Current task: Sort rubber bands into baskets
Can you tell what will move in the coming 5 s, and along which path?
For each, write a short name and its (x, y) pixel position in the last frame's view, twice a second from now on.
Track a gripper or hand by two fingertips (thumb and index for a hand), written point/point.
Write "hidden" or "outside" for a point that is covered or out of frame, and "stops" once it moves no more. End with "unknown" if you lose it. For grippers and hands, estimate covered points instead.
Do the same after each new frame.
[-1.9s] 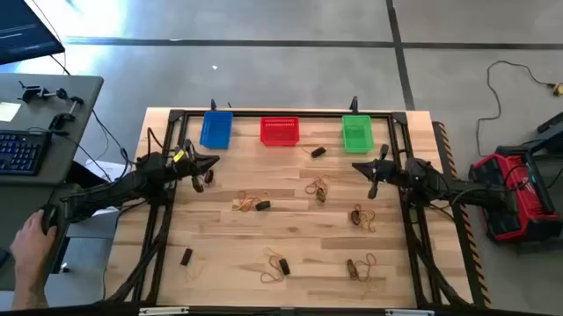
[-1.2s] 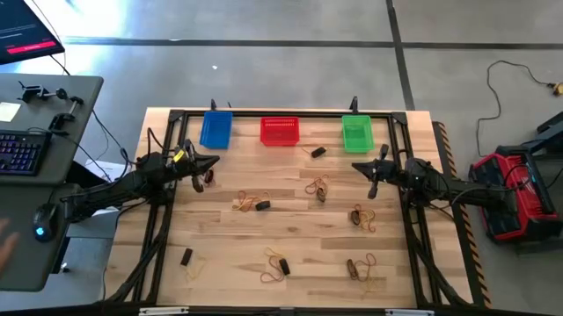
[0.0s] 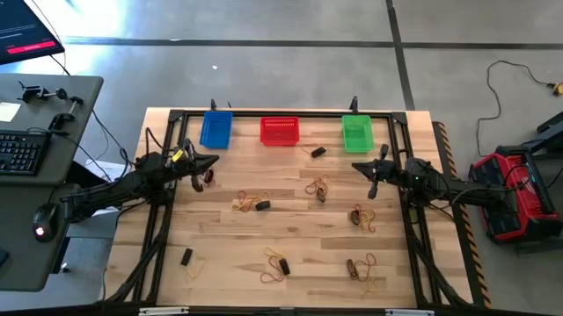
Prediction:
robot's left gripper: (219, 157)/(219, 157) (217, 154)/(217, 154) (221, 166)/(221, 166) (230, 170)/(230, 170) (237, 180)/(237, 180) (248, 187)/(248, 187) (259, 195)/(259, 195) (258, 197)/(258, 200) (250, 197)/(250, 200) stops

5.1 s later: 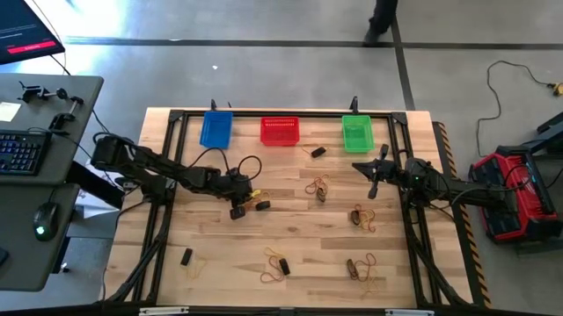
yellow rubber band: (249, 203) (250, 202) (253, 196) (258, 176) (263, 154) (279, 134) (276, 130) (279, 128) (282, 127) (283, 130) (281, 135)
robot's left gripper: (249, 197)/(250, 199) (249, 196)/(249, 196) (251, 185)/(251, 185) (256, 166)/(256, 166) (267, 145)/(267, 145) (272, 127)/(272, 127) (274, 111)/(274, 111) (277, 107)/(277, 107) (277, 112)/(277, 112) (277, 125)/(277, 125) (278, 134)/(278, 134)

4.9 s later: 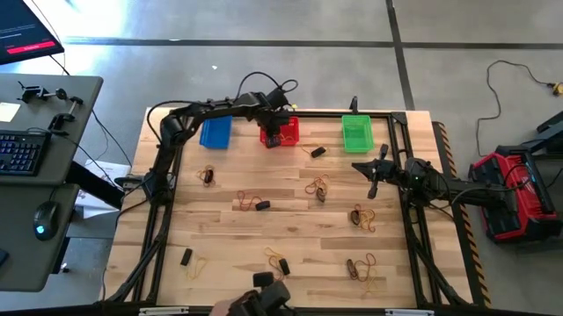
hand on the left: (248, 311)/(244, 297) (248, 311)/(243, 297) (247, 309)/(243, 294) (246, 308)/(244, 291) (245, 307)/(245, 289) (245, 307)/(246, 289) (245, 311)/(242, 299) (244, 314)/(238, 309) outside outside outside
robot's left gripper: (278, 134)/(278, 134) (277, 134)/(277, 134) (274, 134)/(274, 134) (272, 131)/(272, 134) (273, 129)/(273, 132) (275, 126)/(275, 129) (284, 119)/(284, 119) (273, 124)/(273, 124) (262, 148)/(262, 148) (259, 166)/(259, 166) (260, 168)/(260, 168)

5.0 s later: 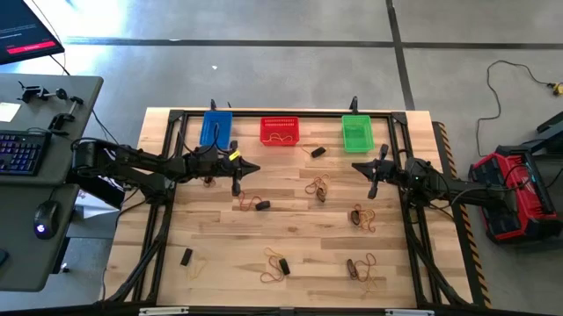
robot's right gripper: (352, 165)/(352, 165) (352, 165)/(352, 165) (352, 166)/(352, 166) (349, 169)/(349, 169) (343, 176)/(343, 176) (337, 195)/(337, 195) (343, 231)/(343, 231) (349, 266)/(353, 261) (349, 265)/(354, 258) (349, 262)/(352, 257) (353, 260)/(357, 255)

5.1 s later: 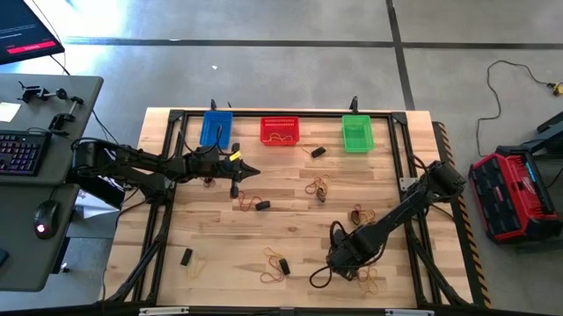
robot's left gripper: (260, 173)/(260, 173) (261, 176)/(261, 177) (261, 179)/(261, 179) (261, 179)/(261, 179) (261, 179)/(261, 179) (261, 178)/(261, 178) (261, 179)/(261, 179) (261, 185)/(261, 185) stops
robot's right gripper: (354, 260)/(357, 254) (348, 263)/(351, 257) (349, 262)/(350, 258) (347, 258)/(347, 258) (326, 231)/(326, 231) (317, 163)/(317, 163) (343, 133)/(343, 133) (357, 128)/(357, 128) (355, 130)/(355, 130) (353, 128)/(358, 125) (348, 134)/(350, 132)

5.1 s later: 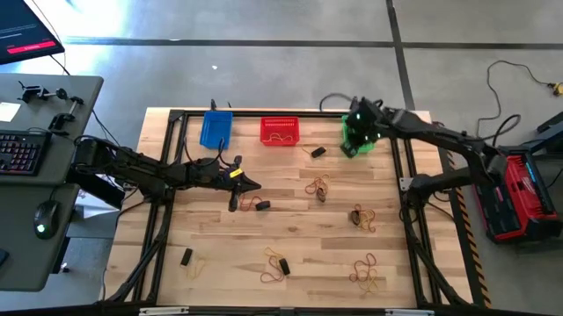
robot's right gripper: (348, 143)/(350, 141) (364, 186)/(366, 184) (361, 208)/(363, 205) (361, 208)/(363, 205) (360, 205)/(361, 203) (361, 199)/(361, 199) (359, 189)/(359, 189) (361, 193)/(361, 193) (362, 207)/(367, 199) (366, 208)/(370, 202) (369, 205)/(369, 205)

